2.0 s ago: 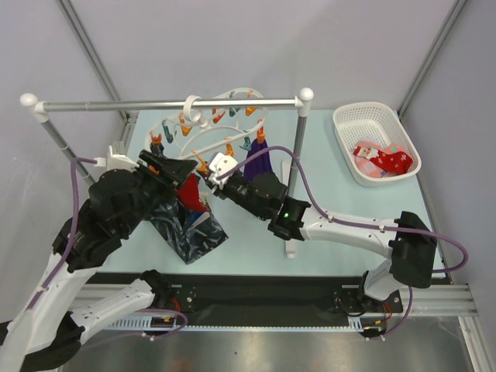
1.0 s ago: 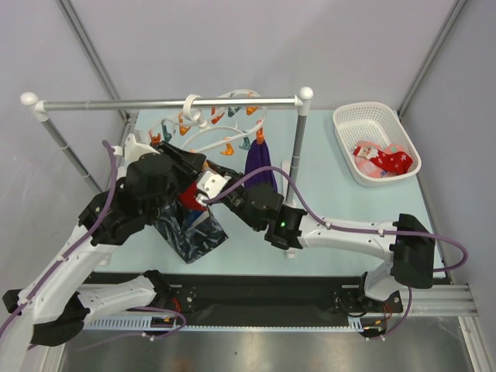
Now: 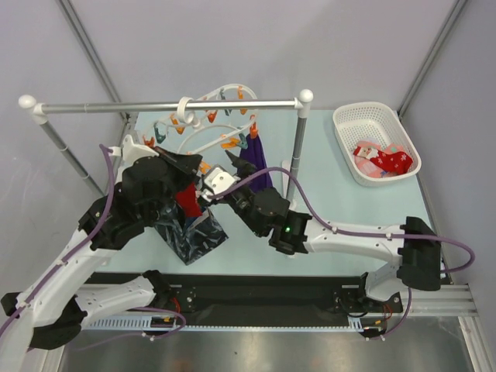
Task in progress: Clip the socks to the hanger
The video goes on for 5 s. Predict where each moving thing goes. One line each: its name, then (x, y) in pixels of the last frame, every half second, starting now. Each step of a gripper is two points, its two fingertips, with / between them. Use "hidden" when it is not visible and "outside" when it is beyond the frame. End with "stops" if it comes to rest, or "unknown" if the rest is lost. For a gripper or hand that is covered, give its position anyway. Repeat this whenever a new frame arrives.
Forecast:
red Santa sock: (385, 160) (385, 160) (385, 160) (385, 160) (384, 160) (379, 159) (377, 159) (380, 157) (390, 151) (387, 133) (331, 192)
robot's right gripper: (203, 174)/(225, 152) (262, 185)/(289, 168) (362, 153)/(386, 162) (391, 150)/(406, 163) (391, 154)/(403, 165) (379, 146)/(400, 157) (363, 149)/(375, 153) (368, 153)/(370, 154) (385, 137)/(386, 138) (393, 121)/(395, 122) (337, 179)/(339, 179)

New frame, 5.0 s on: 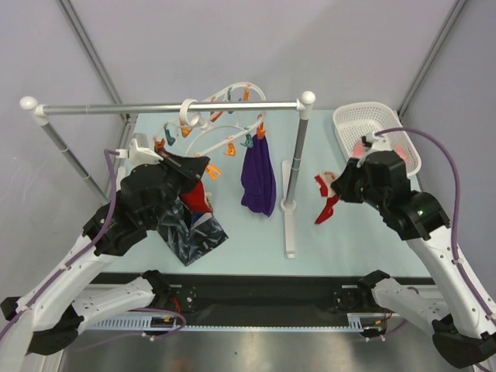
red Santa sock: (328, 195) (263, 234) (244, 215) (232, 201) (231, 200) (226, 199) (223, 198) (221, 199) (219, 200) (218, 195) (199, 189)
robot's left gripper: (206, 159)/(206, 159) (205, 160)/(205, 160) (207, 162)/(207, 162) (207, 162)/(207, 162) (208, 162)/(208, 162) (209, 162)/(209, 162) (209, 162)/(209, 162) (209, 162)/(209, 162) (205, 171)/(210, 164) (193, 181)/(201, 168) (188, 192)/(193, 188)
robot's right gripper: (334, 184)/(335, 185) (267, 222)/(268, 222) (241, 196)/(241, 196) (236, 182)/(237, 183) (233, 182)/(234, 183) (229, 181)/(229, 182) (227, 178)/(227, 179) (221, 177)/(221, 178) (220, 177)/(221, 178) (219, 176)/(224, 183) (236, 198)/(248, 200)

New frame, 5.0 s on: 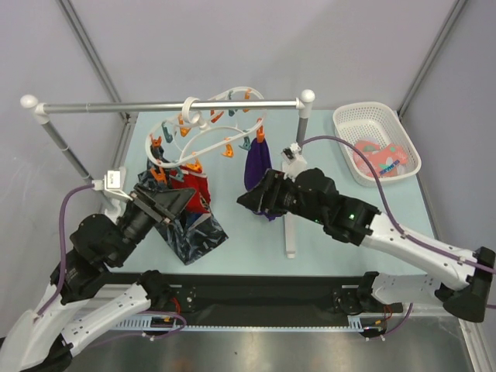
red Santa sock: (198, 189) (205, 194) stops
robot's left gripper: (189, 193)/(194, 188) (227, 188)/(231, 188) (220, 179)/(228, 181) (208, 191)/(214, 192) (204, 190)/(211, 191) (200, 191)/(210, 190) (204, 186)/(214, 178) (209, 181)/(218, 169) (217, 173)/(228, 162) (214, 166)/(223, 156) (218, 162)/(228, 150)
robot's right gripper: (239, 199)/(251, 201) (276, 209)/(285, 206) (270, 202)/(284, 193) (237, 200)/(248, 181) (223, 183)/(232, 167) (223, 167)/(233, 154) (226, 159)/(238, 145) (224, 158)/(232, 147) (227, 156)/(231, 151) (225, 160)/(230, 155) (231, 159)/(236, 154)

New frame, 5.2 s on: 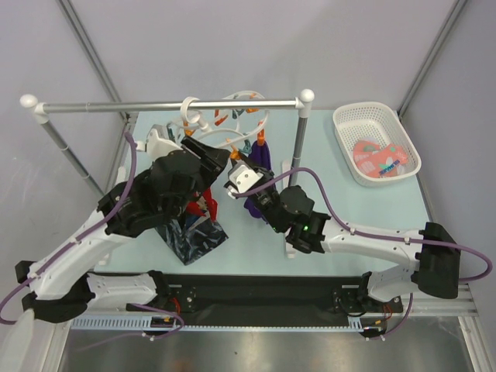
robot's left gripper: (216, 164)/(226, 152) (220, 160)/(230, 149) (223, 156)/(234, 145) (227, 153)/(237, 144) (229, 151)/(234, 147) (228, 151)/(232, 148) (228, 152)/(231, 149) (223, 156)/(227, 152) stops
robot's right gripper: (232, 157)/(237, 152) (233, 157)/(238, 153) (234, 159)/(239, 155) (235, 160)/(240, 156) (236, 161)/(241, 157) (237, 166)/(256, 151) (287, 179)/(311, 160) (364, 147)/(389, 153) (376, 149)/(391, 162) (377, 148)/(385, 156) (383, 155)/(383, 155)

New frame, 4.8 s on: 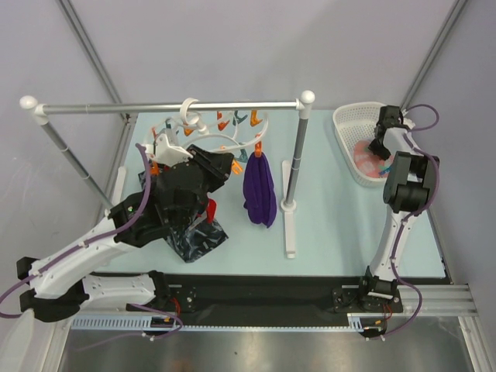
pink sock with green dots: (378, 160) (376, 150) (373, 139) (370, 150) (370, 153) (370, 153) (370, 153) (372, 152) (381, 137) (377, 181) (328, 220)
pink sock with green dots: (374, 158) (372, 145) (370, 133) (367, 140) (367, 143) (367, 144) (367, 143) (369, 143) (377, 140) (380, 145) (374, 144)
robot's right gripper: (378, 154)/(383, 158) (389, 140)/(389, 140) (401, 113)/(401, 114) (383, 144)/(395, 151) (388, 141)/(397, 148) (387, 150)/(396, 156) (387, 149)/(395, 155) (396, 144)/(396, 144) (407, 113)/(407, 113) (400, 147)/(400, 147) (329, 207)/(329, 207)

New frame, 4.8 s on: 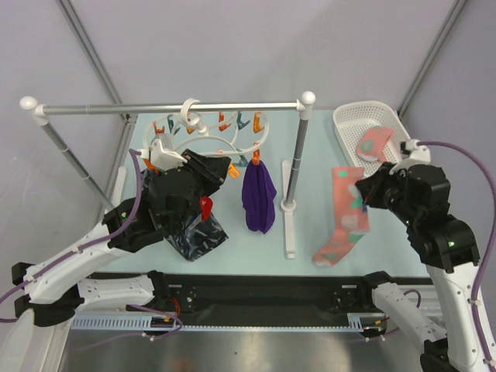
pink sock with green dots: (346, 216) (308, 225) (271, 232) (262, 221) (253, 213) (250, 214) (250, 214) (248, 210) (246, 207) (245, 206) (244, 202)
robot's left gripper: (223, 162)/(227, 159) (225, 162)/(228, 159) (226, 162)/(229, 159) (227, 163)/(230, 160) (228, 163)/(231, 160) (228, 163)/(231, 160) (228, 163)/(231, 160) (227, 163)/(231, 160) (228, 163)/(231, 160) (219, 175)/(234, 161) (184, 186)/(191, 177)
robot's right gripper: (359, 182)/(359, 182) (295, 215)/(295, 215) (260, 209)/(260, 209) (253, 194)/(253, 194) (250, 191)/(250, 191) (247, 195)/(247, 195) (247, 195)/(247, 195) (245, 190)/(245, 190) (242, 186)/(242, 186) (235, 188)/(241, 182) (249, 193)/(258, 186)

